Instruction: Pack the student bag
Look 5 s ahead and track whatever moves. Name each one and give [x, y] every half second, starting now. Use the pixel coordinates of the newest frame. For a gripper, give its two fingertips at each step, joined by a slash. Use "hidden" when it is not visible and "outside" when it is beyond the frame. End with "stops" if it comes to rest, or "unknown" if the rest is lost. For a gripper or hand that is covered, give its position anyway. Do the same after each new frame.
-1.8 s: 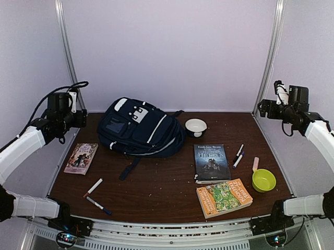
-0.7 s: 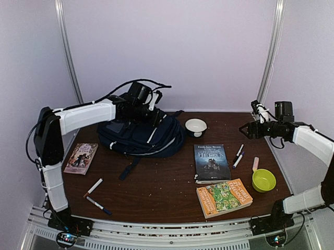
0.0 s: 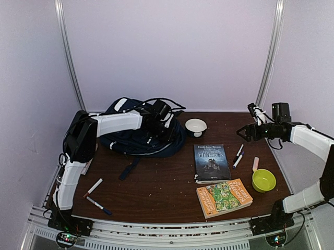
navy blue backpack: [141, 129] [141, 129] [140, 133] [141, 140] [146, 146] [145, 148] [144, 149] stops
robot's left gripper: [167, 138]/[174, 140] [168, 138]/[169, 138] [149, 129]/[149, 129] [152, 129]/[152, 129] [152, 133]/[152, 133] [143, 129]/[143, 129] [137, 127]/[137, 127] [129, 141]/[137, 148] [134, 139]/[143, 146] [139, 134]/[144, 140] [144, 143]/[147, 147]
robot's right gripper: [237, 132]/[247, 128] [236, 133]/[246, 129] [234, 132]/[243, 128] [213, 123]/[219, 115] [181, 126]/[182, 113] [168, 136]/[168, 125] [163, 126]/[163, 126] stops

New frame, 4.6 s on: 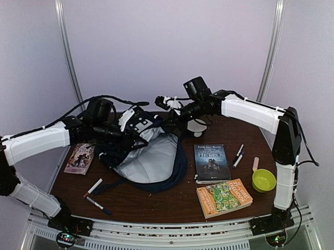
orange Treehouse book: [224, 198] [224, 198] [224, 198] [224, 198] [224, 198] [224, 198] [224, 198] [224, 198] [224, 199] [224, 199] [213, 203]
robot's left gripper: [143, 139]/[147, 144] [145, 145]/[148, 148] [138, 137]/[138, 137] [123, 118]/[123, 118] [127, 117]/[147, 133] [113, 130]/[131, 139] [133, 149]/[143, 156] [159, 161]/[168, 169] [166, 165]/[175, 172] [166, 166]/[175, 173] [158, 171]/[168, 178]
robot's right gripper: [162, 125]/[162, 124] [163, 126]/[163, 126] [162, 126]/[162, 125] [158, 122]/[158, 122] [163, 127]/[163, 126] [185, 154]/[183, 143] [219, 167]/[217, 154] [242, 182]/[241, 172] [248, 186]/[245, 177] [248, 189]/[245, 182] [238, 193]/[235, 187]

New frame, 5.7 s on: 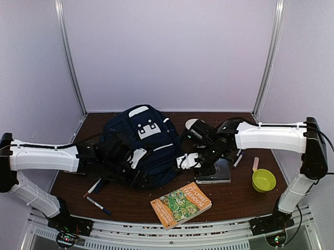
robot's left gripper: [144, 177]/[154, 184] [151, 189]/[157, 193] [155, 188]/[162, 193] [161, 190]/[167, 195] [160, 190]/[167, 195] [160, 190]/[167, 195] [160, 190]/[166, 195] stops
robot's right gripper: [195, 176]/[193, 167] [213, 190]/[212, 184] [211, 195]/[212, 193] [210, 199]/[212, 198] [209, 200]/[211, 200] [208, 202]/[210, 202] [207, 202]/[208, 202] [205, 202]/[206, 202] [205, 197]/[205, 197] [205, 188]/[209, 188] [206, 198]/[209, 198]

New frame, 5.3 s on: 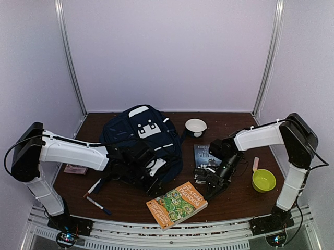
orange Treehouse book: [176, 206] [176, 206] [176, 206] [176, 206] [177, 205] [177, 203] [177, 204] [175, 193] [178, 178] [180, 172] [180, 170]
robot's left gripper: [157, 188]/[165, 194] [157, 188]/[165, 193] [157, 187]/[164, 193] [157, 185]/[165, 191] [158, 188]/[167, 192] [164, 192]/[171, 194] [168, 194]/[170, 194] [164, 184]/[166, 185] [168, 165]/[170, 166] [170, 158]/[172, 160] [170, 157]/[171, 159]
robot's right gripper: [205, 199]/[208, 200] [204, 202]/[207, 202] [202, 204]/[205, 205] [203, 206]/[203, 206] [202, 206]/[202, 206] [202, 204]/[202, 204] [202, 204]/[202, 204] [207, 179]/[212, 172] [202, 143]/[205, 133] [196, 158]/[196, 154] [197, 167]/[196, 166]

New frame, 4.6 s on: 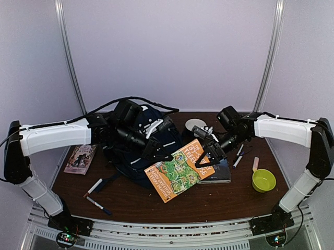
orange Treehouse book: [180, 171] [182, 171] [186, 173] [184, 171] [175, 163] [157, 152] [124, 134] [105, 125] [102, 129] [103, 138] [105, 147]
robot's left gripper: [170, 157]/[171, 158] [169, 157]/[172, 161] [169, 174]/[171, 181] [168, 183]/[169, 185] [168, 184]/[168, 185] [139, 157]/[141, 158] [107, 142]/[110, 141] [97, 140]/[100, 139] [95, 145]/[98, 144] [96, 160]/[99, 160] [94, 162]/[97, 162]
robot's right gripper: [196, 165]/[196, 162] [198, 168]/[197, 167] [203, 169]/[201, 168] [202, 167]/[201, 165] [201, 165]/[199, 163] [204, 134]/[203, 128] [185, 140]/[185, 133] [168, 168]/[166, 157] [168, 172]/[165, 163] [162, 153]/[162, 153] [166, 167]/[165, 158]

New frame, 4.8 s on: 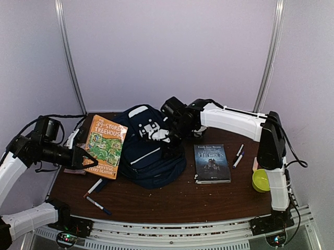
orange Treehouse book: [105, 147] [104, 147] [104, 147] [109, 157] [123, 163] [145, 165] [153, 162] [147, 156] [143, 152] [140, 153] [137, 154]
robot's left gripper: [94, 163]/[97, 162] [94, 164]/[96, 163] [94, 164]/[96, 163] [95, 165]/[98, 165] [105, 175]/[105, 175] [134, 183]/[135, 183] [145, 171]/[147, 171] [148, 169]/[150, 168] [141, 163]/[142, 160] [138, 161]/[141, 154] [126, 169]/[134, 159]
robot's right gripper: [162, 158]/[162, 150] [168, 170]/[166, 161] [167, 170]/[166, 163] [162, 160]/[162, 159] [151, 127]/[152, 126] [149, 110]/[149, 110] [149, 109]/[149, 109] [147, 111]/[147, 110] [145, 116]/[145, 116] stops

